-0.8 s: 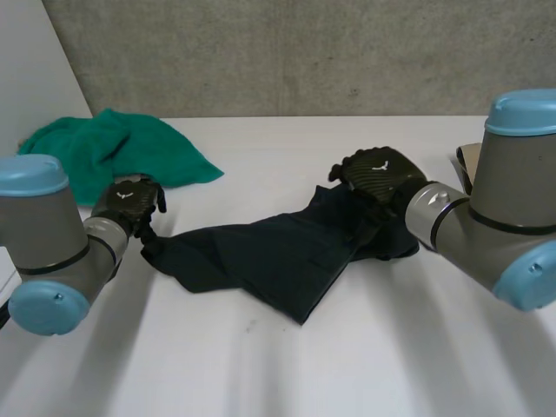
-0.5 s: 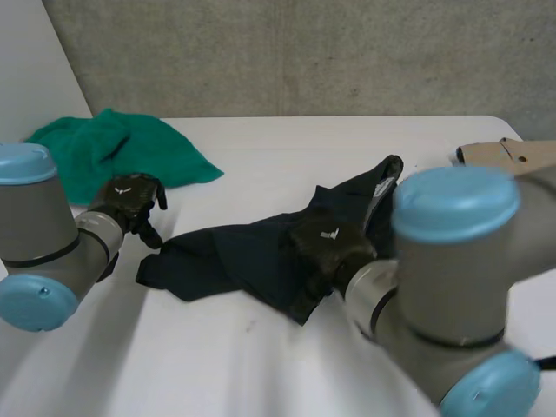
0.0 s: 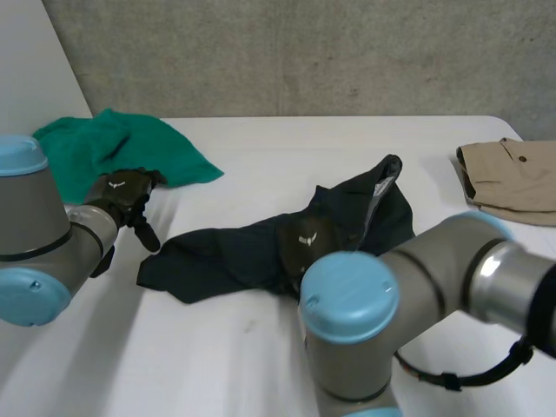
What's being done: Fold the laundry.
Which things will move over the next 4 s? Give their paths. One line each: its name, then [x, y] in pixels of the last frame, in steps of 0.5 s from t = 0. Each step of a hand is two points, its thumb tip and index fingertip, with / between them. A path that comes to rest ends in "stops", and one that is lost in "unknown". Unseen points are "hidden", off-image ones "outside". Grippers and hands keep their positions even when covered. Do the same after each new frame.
black shorts: [291, 243] [295, 228] [287, 151] [280, 97] [282, 131] [284, 166] [295, 226] [289, 177] [279, 99]
left robot hand: [156, 248]/[166, 182] [187, 269]/[196, 248] [175, 146]/[182, 127] [165, 60]/[171, 43] [165, 118]/[172, 104] [165, 177]/[173, 164] [175, 274]/[186, 260] [187, 140]/[197, 126] [178, 87]/[186, 72]
right robot hand: [289, 287]/[283, 261] [349, 167]/[336, 143] [352, 115]/[341, 94] [358, 83]/[348, 63] [373, 130]/[363, 112] [389, 178]/[378, 160] [407, 255]/[394, 238] [395, 139]/[385, 124] [386, 72]/[377, 55]

